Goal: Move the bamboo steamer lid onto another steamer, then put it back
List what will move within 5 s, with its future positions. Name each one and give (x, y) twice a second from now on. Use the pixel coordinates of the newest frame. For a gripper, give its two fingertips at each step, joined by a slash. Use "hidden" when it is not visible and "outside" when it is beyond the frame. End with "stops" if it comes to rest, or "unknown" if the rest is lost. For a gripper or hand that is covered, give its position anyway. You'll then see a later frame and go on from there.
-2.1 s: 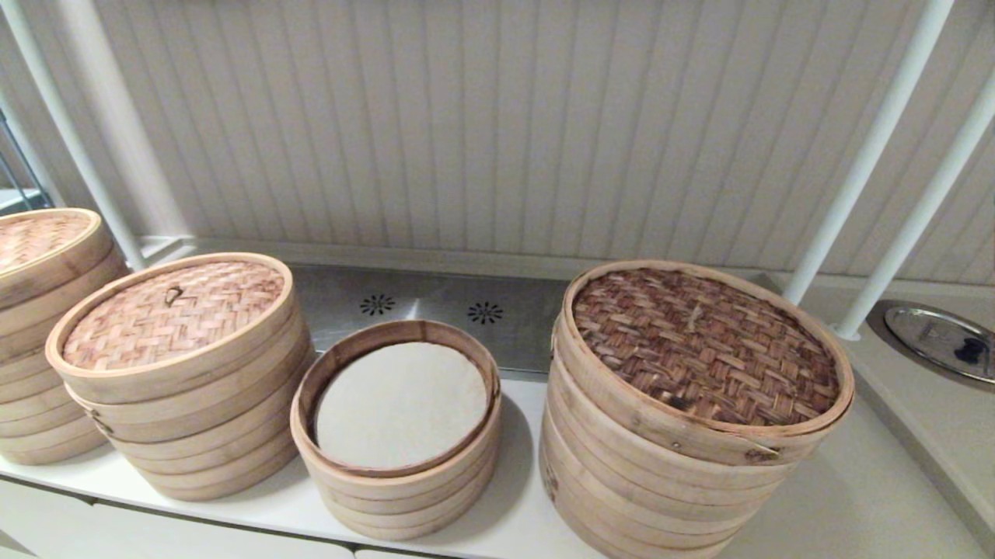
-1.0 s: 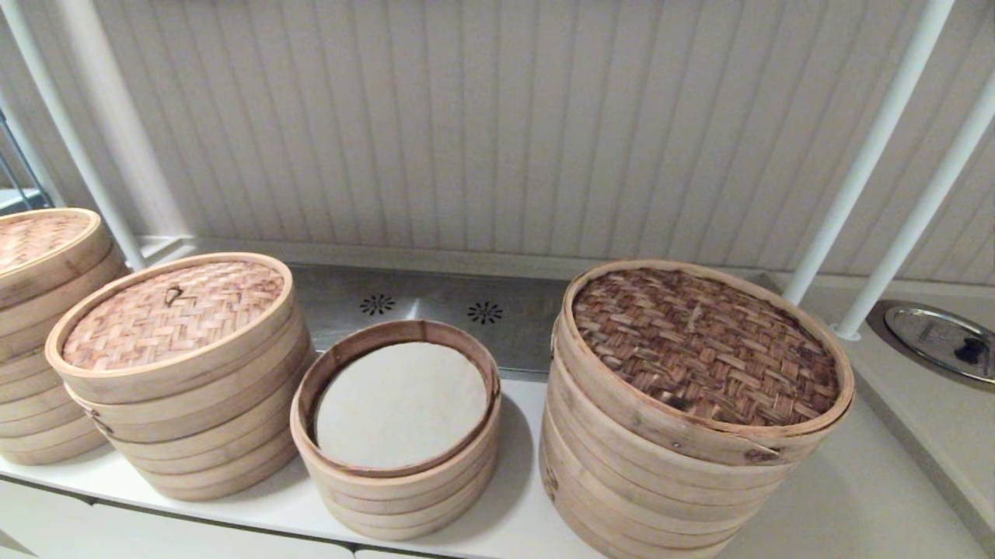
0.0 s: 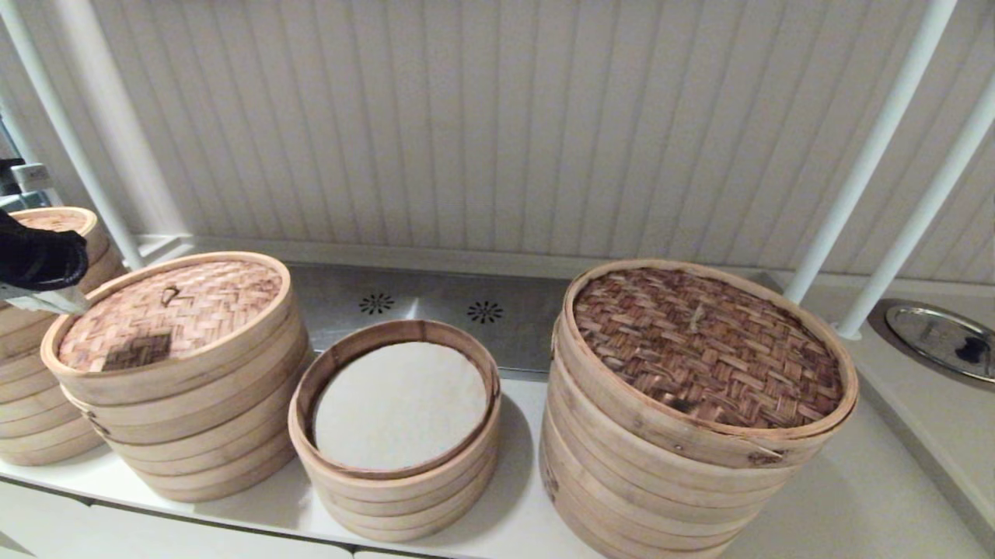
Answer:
woven bamboo steamer lid with loop handle: (169, 325) (169, 325) (169, 325) (169, 325) (169, 325) (167, 323) (168, 309) (174, 296) (236, 310) (298, 323) (354, 337)
robot's left gripper: (63, 307)/(74, 306) (88, 299)/(153, 291) (126, 299)/(204, 292) (128, 299)/(206, 291) (167, 294)/(169, 294) (166, 289)/(168, 289) (157, 270)/(160, 270) (173, 252)/(176, 252) (223, 232)/(225, 231) (315, 247)/(317, 246) (357, 292)/(360, 292)

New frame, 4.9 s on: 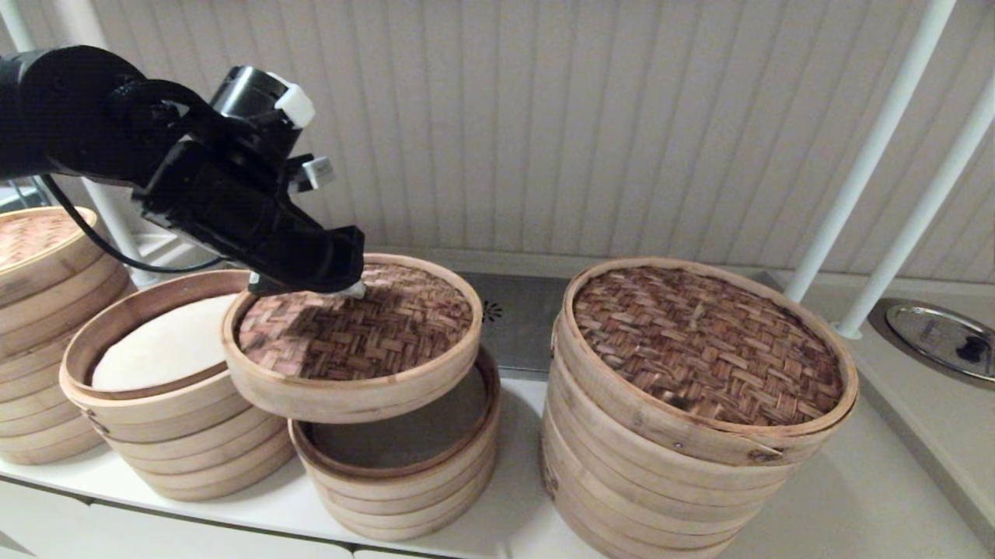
woven bamboo steamer lid with loop handle: (351, 335) (370, 344) (386, 347) (395, 353) (399, 365) (403, 375) (399, 381) stops
robot's left gripper: (354, 288)/(356, 288) (374, 298)/(376, 298) (391, 305)/(394, 305) (398, 311)/(401, 311) (403, 322)/(405, 321) (404, 336)/(407, 336) (398, 343)/(401, 342) stops

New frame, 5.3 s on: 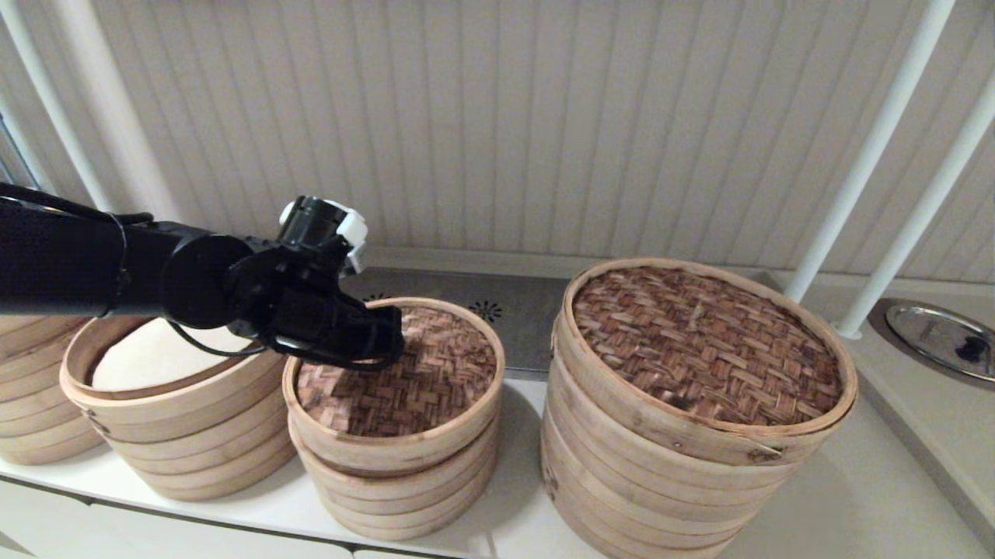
robot's left gripper: (390, 350)/(392, 350) (387, 355)/(390, 355) (384, 355)/(386, 355) (386, 353)/(388, 353) (387, 355)/(389, 355) (373, 355)/(400, 352) (338, 322)/(392, 314) (216, 311)/(218, 311) (67, 409)/(70, 409) (51, 511)/(53, 510) outside

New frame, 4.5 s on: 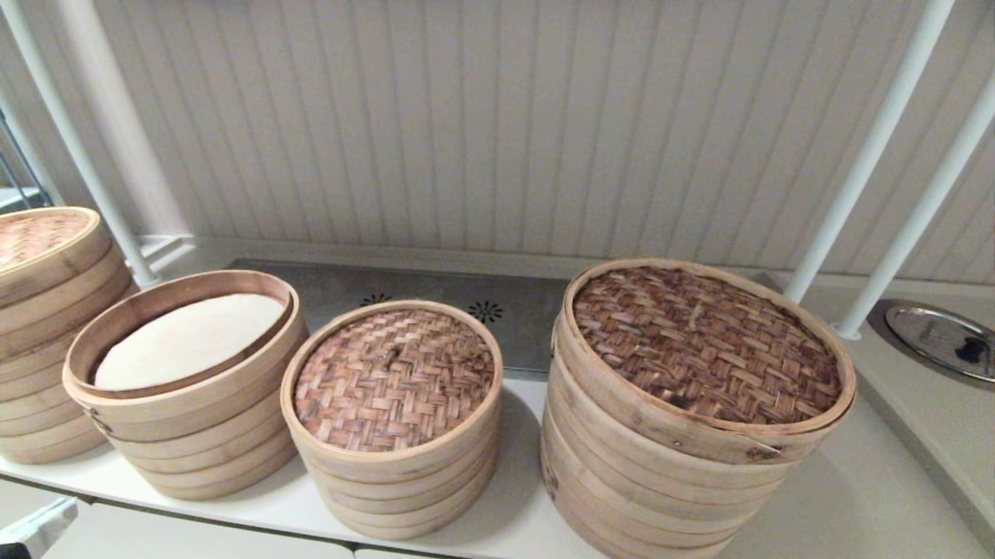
robot's left gripper: (53, 509)/(55, 509) outside outside outside outside outside outside (38, 422)/(40, 422) (250, 338)/(252, 338) (337, 345)/(378, 348) (343, 342)/(405, 352)

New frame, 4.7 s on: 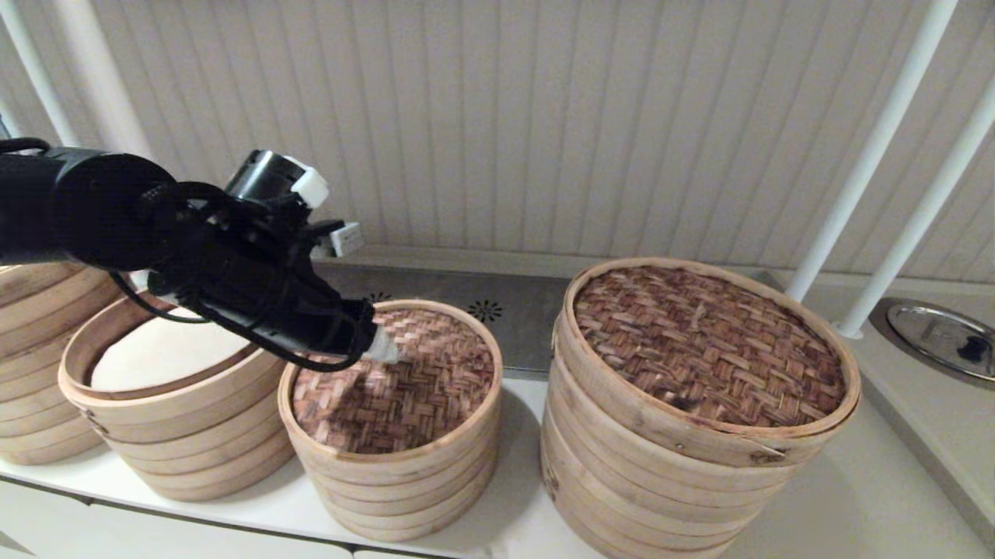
woven bamboo steamer lid with loop handle: (392, 391) (392, 391) (392, 391) (392, 391) (392, 391) (392, 391) (387, 384) (374, 367) (350, 348) (289, 333) (207, 320)
robot's left gripper: (345, 346)/(398, 353) (348, 342)/(412, 353) (346, 337)/(413, 352) (356, 339)/(425, 357) (366, 348)/(418, 362) (390, 357)/(392, 358) (388, 351)/(390, 352) (382, 325)/(384, 325) (351, 298)/(353, 298) (296, 283)/(298, 283) (208, 268)/(211, 268)

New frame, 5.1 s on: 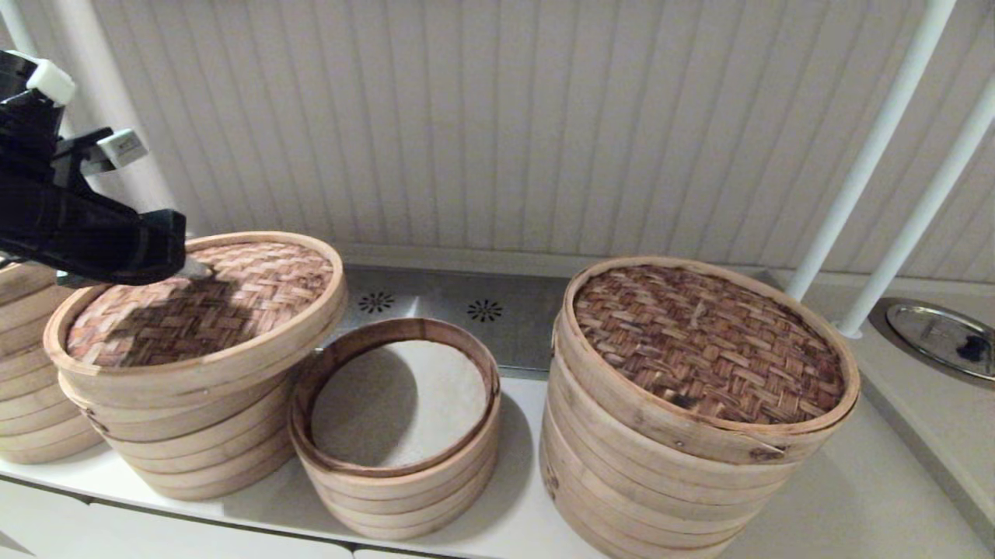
woven bamboo steamer lid with loop handle: (196, 318) (165, 321) (135, 324) (144, 327) (157, 324) (161, 319) stops
robot's left gripper: (197, 269)/(200, 268) (140, 278)/(142, 277) (118, 280)/(120, 279) (135, 287)/(137, 286) (148, 291)/(150, 291) (151, 281)/(153, 281) (161, 288)/(163, 287) (161, 294)/(167, 292) (127, 283)/(178, 269) (55, 227)/(105, 214) outside

